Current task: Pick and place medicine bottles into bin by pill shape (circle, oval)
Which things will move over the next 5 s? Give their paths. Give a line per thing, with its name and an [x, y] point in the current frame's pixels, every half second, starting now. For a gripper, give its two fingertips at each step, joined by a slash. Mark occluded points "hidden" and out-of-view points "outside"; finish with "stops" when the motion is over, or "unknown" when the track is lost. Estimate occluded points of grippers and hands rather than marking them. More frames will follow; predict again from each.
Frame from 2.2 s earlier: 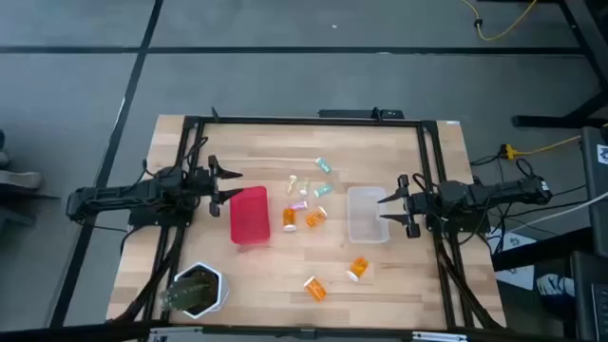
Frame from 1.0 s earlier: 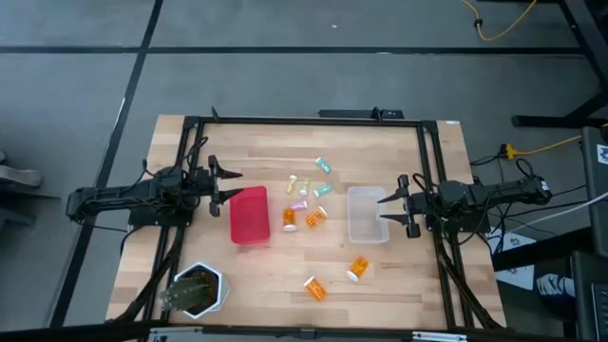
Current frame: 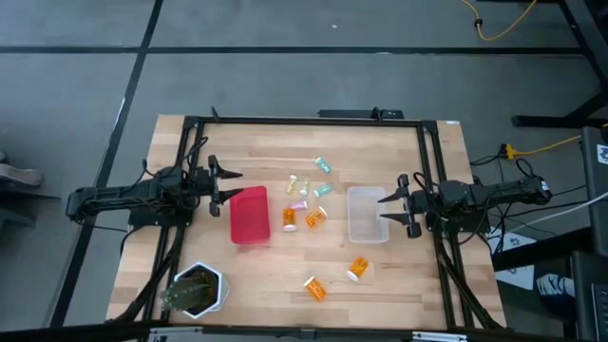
robot's left gripper: [243, 176]/[244, 189] [243, 176]/[244, 189] [241, 173]/[242, 186] [237, 167]/[237, 180] [232, 156]/[233, 166] [256, 160]/[260, 171] [268, 147]/[275, 156] [268, 153]/[274, 163] [262, 149]/[268, 157] stops
robot's right gripper: [380, 215]/[377, 203] [380, 215]/[377, 203] [378, 204]/[377, 192] [378, 204]/[377, 192] [378, 190]/[380, 180] [379, 186]/[381, 178] [379, 186]/[381, 178] [379, 186]/[381, 178] [379, 186]/[381, 178] [397, 199]/[391, 188] [369, 227]/[364, 214]

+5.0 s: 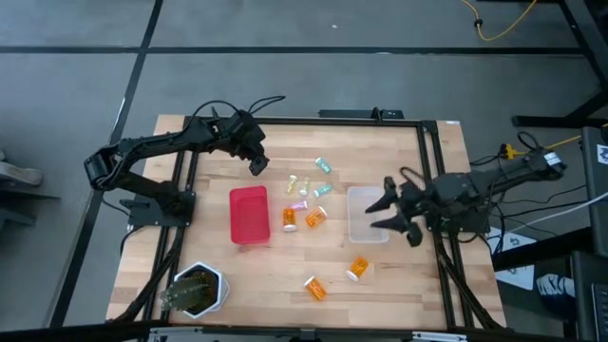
orange pill bottle: [316, 217] [316, 217] [316, 217] [316, 217] [316, 217] [316, 217] [316, 217] [316, 217] [316, 217] hidden [294, 201]
robot's right gripper: [369, 227]/[364, 214] [368, 240]/[369, 228] [365, 259]/[363, 247] [330, 229]/[329, 216] [318, 215]/[317, 202] [310, 217]/[308, 205] [307, 219]/[305, 203] [315, 228]/[311, 209] [317, 226]/[312, 209] [313, 221]/[311, 208] [297, 209]/[297, 198]

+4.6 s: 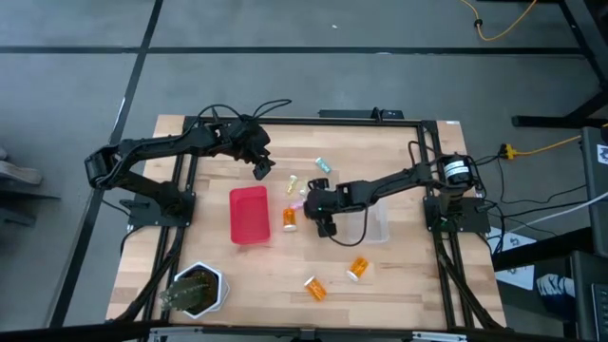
orange pill bottle: hidden [294, 201] [265, 213] [250, 214] [252, 222] [248, 218] stops
robot's left gripper: [270, 155]/[275, 164] [270, 155]/[275, 164] [270, 155]/[275, 164] [270, 155]/[274, 164] [270, 155]/[275, 164] [270, 155]/[275, 164] [270, 155]/[275, 164] [270, 153]/[275, 163] [278, 163]/[280, 175] [282, 176]/[283, 187] [287, 185]/[286, 198]
robot's right gripper: [311, 215]/[309, 204] [291, 207]/[290, 196] [260, 221]/[258, 209] [245, 220]/[244, 208] [246, 222]/[244, 206] [256, 220]/[255, 203] [316, 204]/[318, 187] [358, 215]/[363, 198] [363, 237]/[366, 219] [358, 238]/[363, 221] [355, 235]/[361, 217]

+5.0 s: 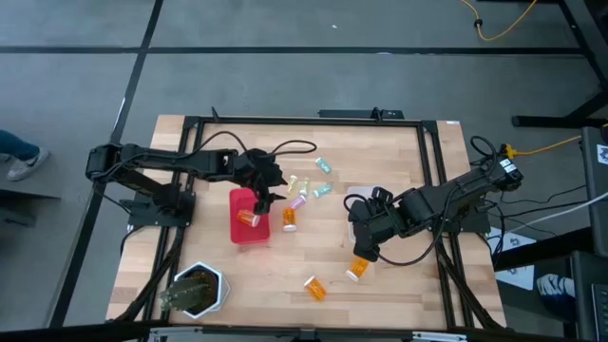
robot's left gripper: [287, 185]/[286, 198] [288, 192]/[287, 205] [288, 193]/[287, 206] [288, 193]/[288, 206] [288, 193]/[288, 206] [291, 191]/[290, 204] [290, 191]/[290, 204] [289, 197]/[288, 210] [295, 196]/[294, 210] [298, 206]/[296, 219] [292, 229]/[290, 244]
robot's right gripper: [355, 235]/[361, 217] [352, 235]/[360, 218] [358, 249]/[364, 232] [363, 256]/[366, 237] [365, 257]/[364, 237] [369, 259]/[368, 240] [360, 248]/[361, 230] [347, 220]/[347, 201] [340, 208]/[345, 190] [348, 239]/[352, 221] [360, 301]/[358, 279]

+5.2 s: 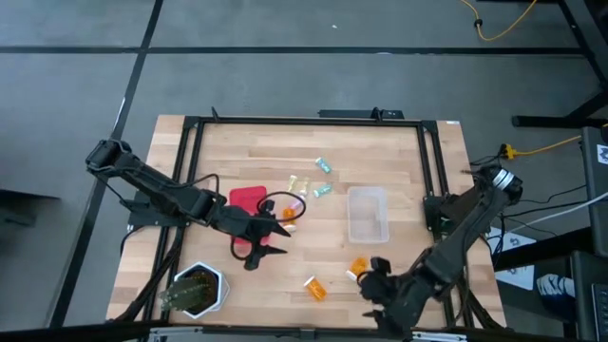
orange pill bottle: [357, 269] [357, 269] [357, 269] [357, 269] [342, 260] [322, 249] [309, 222] [280, 206] [252, 226] [248, 228] [246, 229]
robot's left gripper: [290, 236]/[287, 251] [291, 236]/[288, 251] [292, 232]/[289, 247] [292, 232]/[290, 247] [292, 233]/[290, 248] [292, 238]/[289, 254] [280, 229]/[275, 246] [259, 199]/[258, 215] [244, 186]/[247, 200] stops
robot's right gripper: [363, 316]/[361, 294] [363, 295]/[361, 275] [363, 280]/[357, 263] [362, 279]/[356, 263] [358, 278]/[357, 267] [326, 272]/[326, 259] [312, 221]/[316, 211] [271, 218]/[271, 206] [252, 235]/[251, 224] [250, 235]/[251, 218] [300, 236]/[299, 219]

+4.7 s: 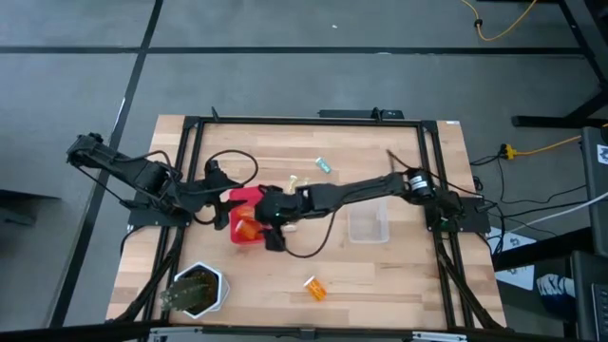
orange pill bottle: [314, 289] [314, 289] [314, 289] hidden [314, 289] [314, 289] hidden [285, 262] [255, 228] [254, 208] [251, 210]
robot's right gripper: [257, 233]/[258, 216] [329, 243]/[327, 225] [319, 289]/[319, 271] [316, 290]/[323, 275] [313, 292]/[321, 278] [314, 289]/[321, 275] [313, 283]/[317, 272] [275, 263]/[278, 250] [252, 233]/[255, 220] [244, 214]/[247, 202] [242, 214]/[246, 201]

